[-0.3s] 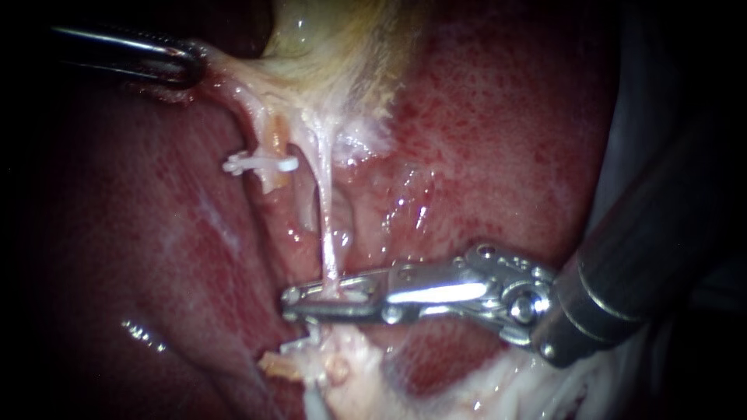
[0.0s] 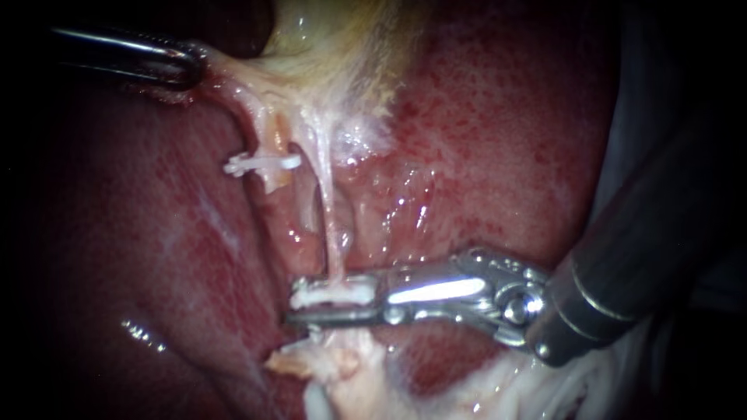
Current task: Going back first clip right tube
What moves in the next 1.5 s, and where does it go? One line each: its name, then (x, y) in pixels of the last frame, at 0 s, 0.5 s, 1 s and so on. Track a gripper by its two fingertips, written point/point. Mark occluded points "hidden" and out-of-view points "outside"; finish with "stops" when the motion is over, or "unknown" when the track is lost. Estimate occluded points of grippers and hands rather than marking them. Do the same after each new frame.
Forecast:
white surgical clip: (333, 293) (340, 285) (340, 285) (358, 289)
gallbladder with attached tubes: (326, 72) (326, 72) (326, 72) (348, 84)
left gripper: (204, 57)/(196, 78) (203, 57)/(195, 78) (203, 57)/(195, 78) (251, 99)/(243, 117)
right gripper: (294, 285)/(288, 318) (353, 247)/(344, 310) (461, 213)/(462, 289) (488, 195)/(488, 272)

